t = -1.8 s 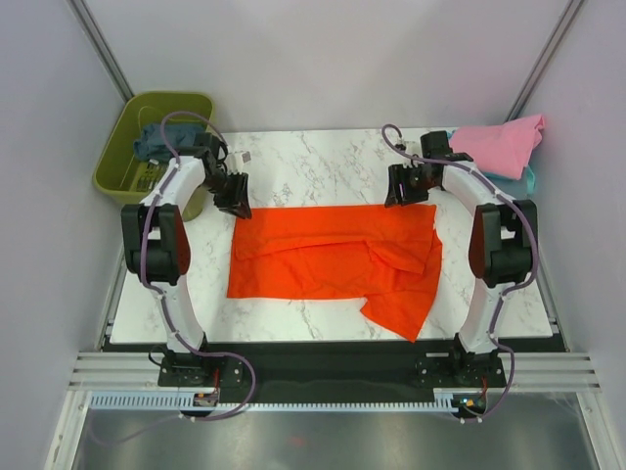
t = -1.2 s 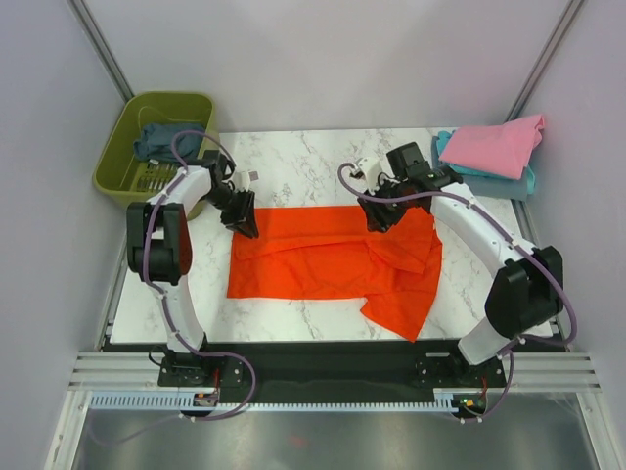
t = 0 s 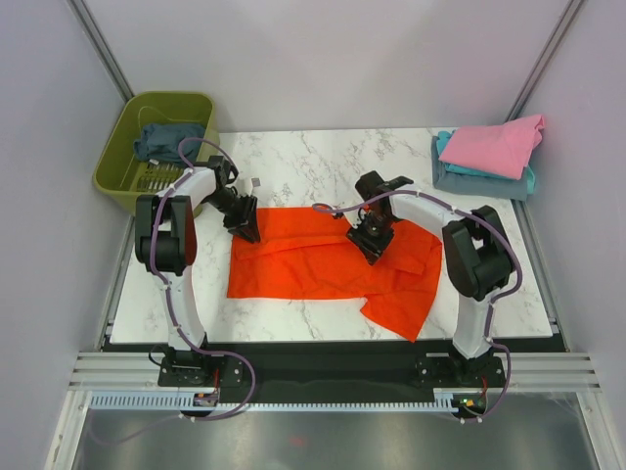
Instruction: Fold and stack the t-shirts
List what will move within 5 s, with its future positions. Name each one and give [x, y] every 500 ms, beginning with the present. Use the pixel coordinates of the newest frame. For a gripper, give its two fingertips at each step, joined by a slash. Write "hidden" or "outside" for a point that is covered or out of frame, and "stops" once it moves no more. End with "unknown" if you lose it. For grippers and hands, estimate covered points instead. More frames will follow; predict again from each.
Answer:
orange t-shirt: [343, 259] [343, 259] [343, 259] [343, 259] [343, 259] [343, 259] [342, 245] [342, 215] [340, 207] stops
robot's left gripper: [254, 241]/[260, 241] [254, 241]/[260, 241] [254, 241]/[260, 240] [254, 241]/[260, 240] [254, 221]/[259, 220] [250, 229]/[256, 228] [249, 219]/[255, 219] [252, 198]/[258, 199] [249, 184]/[258, 185] [245, 163]/[266, 169] [238, 194]/[263, 205]
robot's right gripper: [369, 264]/[375, 256] [370, 262]/[372, 258] [368, 256]/[368, 256] [361, 262]/[361, 262] [369, 244]/[376, 239] [392, 222]/[401, 219] [394, 217]/[403, 214] [390, 177]/[403, 173] [392, 177]/[405, 173] [397, 181]/[412, 172] [387, 255]/[390, 236]

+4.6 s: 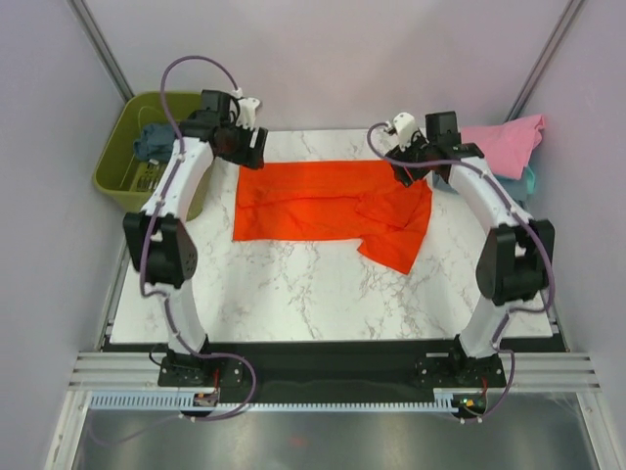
orange t-shirt: [340, 206] [340, 206] [340, 206] [339, 206] [339, 205] [337, 204] [337, 204] [337, 204] [337, 203] [335, 196] [335, 190]
robot's left gripper: [241, 158]/[263, 166] [240, 200]/[265, 210] [243, 195]/[269, 199] [236, 204]/[262, 208] [225, 235]/[251, 237] [218, 235]/[245, 236] [221, 234]/[247, 234] [239, 234]/[239, 234] [238, 221]/[238, 221] [237, 200]/[237, 200] [239, 192]/[239, 192]
robot's right gripper: [395, 178]/[409, 164] [394, 271]/[394, 253] [398, 275]/[397, 258] [400, 279]/[400, 270] [400, 271]/[400, 271] [394, 256]/[394, 256] [395, 254]/[395, 254] [395, 255]/[395, 255] [400, 236]/[400, 236] [405, 198]/[405, 198] [402, 168]/[402, 168]

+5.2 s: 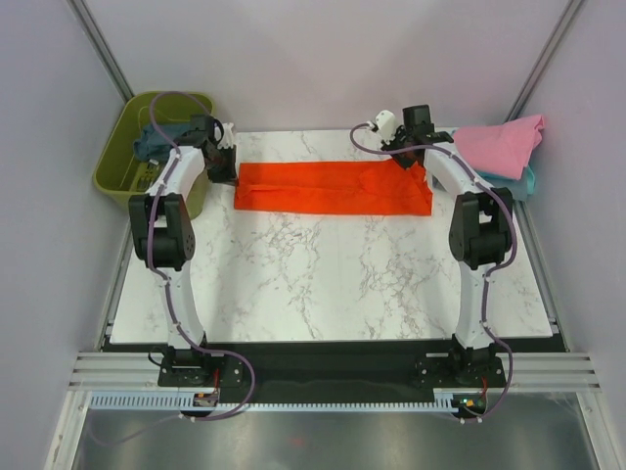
orange t-shirt: [335, 187] [333, 186] [333, 186] [333, 186] [333, 193] [332, 200] [329, 202] [326, 205] [326, 206] [328, 208] [337, 218]
robot's left gripper: [238, 184]/[238, 184] [223, 180]/[247, 181] [244, 171]/[257, 171] [253, 191]/[257, 191] [257, 207]/[263, 209] [275, 249]/[281, 252] [270, 213]/[287, 223] [239, 223]/[256, 228] [246, 227]/[261, 232] [264, 242]/[267, 243] [293, 271]/[296, 273]
robot's right gripper: [398, 159]/[398, 159] [396, 160]/[409, 150] [387, 162]/[406, 153] [381, 184]/[399, 181] [379, 179]/[396, 176] [371, 168]/[388, 166] [375, 163]/[393, 160] [388, 184]/[407, 185] [393, 183]/[410, 186] [387, 174]/[402, 177] [369, 164]/[384, 166]

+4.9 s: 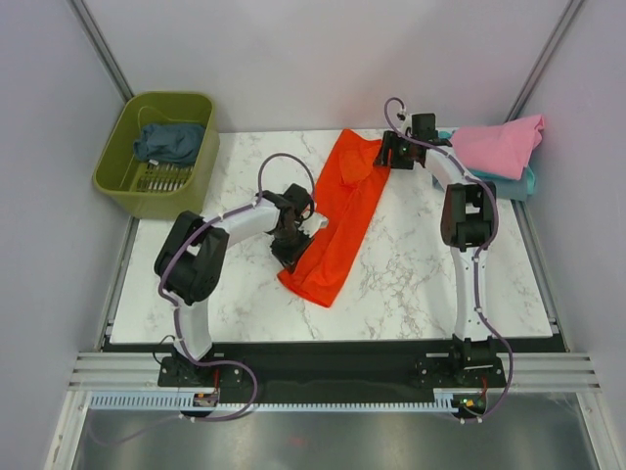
orange t-shirt: [337, 217] [335, 224] [332, 227] [330, 227] [330, 227] [330, 227] [330, 227] [330, 226] [330, 222] [332, 210] [335, 197]
robot's left gripper: [290, 269]/[293, 271] [311, 288]/[313, 291] [316, 274]/[319, 277] [293, 241]/[314, 256] [283, 294]/[301, 286] [283, 299]/[299, 290] [281, 308]/[293, 301] [287, 308]/[293, 304] [294, 305]/[294, 305] [300, 259]/[300, 259] [301, 222]/[301, 222]
robot's right gripper: [373, 165]/[388, 167] [344, 161]/[359, 162] [368, 165]/[385, 167] [373, 212]/[389, 218] [360, 296]/[375, 306] [357, 304]/[371, 314] [356, 302]/[366, 309] [352, 305]/[359, 310] [354, 303]/[354, 303] [357, 267]/[357, 267] [361, 212]/[361, 212]

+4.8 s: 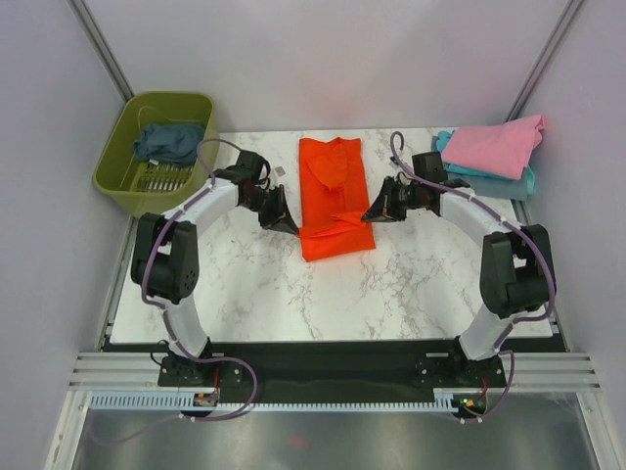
robot's left gripper: [298, 232]/[298, 232] [305, 204]/[305, 204] [304, 189]/[304, 189] [300, 183]/[300, 183] [285, 176]/[305, 173] [285, 225]/[303, 218] [289, 237]/[306, 227] [294, 234]/[308, 225] [298, 234]/[307, 228] [302, 232]/[303, 232] [301, 222]/[301, 222]
robot's right gripper: [363, 220]/[363, 220] [359, 208]/[359, 208] [357, 192]/[357, 192] [357, 193]/[357, 193] [359, 179]/[371, 182] [364, 221]/[378, 228] [361, 232]/[373, 241] [355, 231]/[365, 240] [355, 233]/[362, 239] [358, 235]/[359, 236] [361, 223]/[361, 223]

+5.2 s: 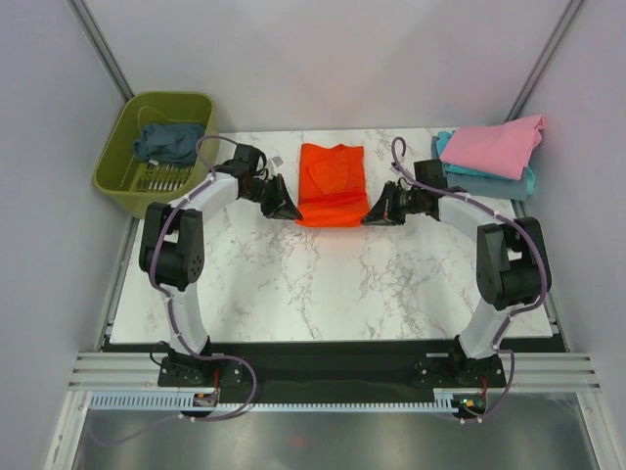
orange t-shirt: [332, 187] [334, 196] [334, 193] [332, 194] [332, 189] [331, 180] [330, 174] [331, 179] [331, 211] [330, 220] [330, 207]
robot's left gripper: [301, 218]/[301, 218] [300, 224]/[300, 224] [301, 212]/[301, 212] [305, 193]/[305, 193] [310, 177]/[310, 177] [310, 167]/[310, 167] [307, 173]/[307, 173] [303, 196]/[303, 196] [301, 239]/[301, 239] [299, 227]/[299, 227] [308, 188]/[318, 182]
robot's right gripper: [363, 222]/[363, 222] [366, 228]/[366, 228] [366, 220]/[366, 220] [364, 204]/[364, 204] [359, 186]/[359, 186] [354, 174]/[354, 174] [356, 174]/[356, 174] [363, 193]/[363, 193] [367, 238]/[367, 238] [364, 230]/[364, 230] [356, 190]/[363, 193]

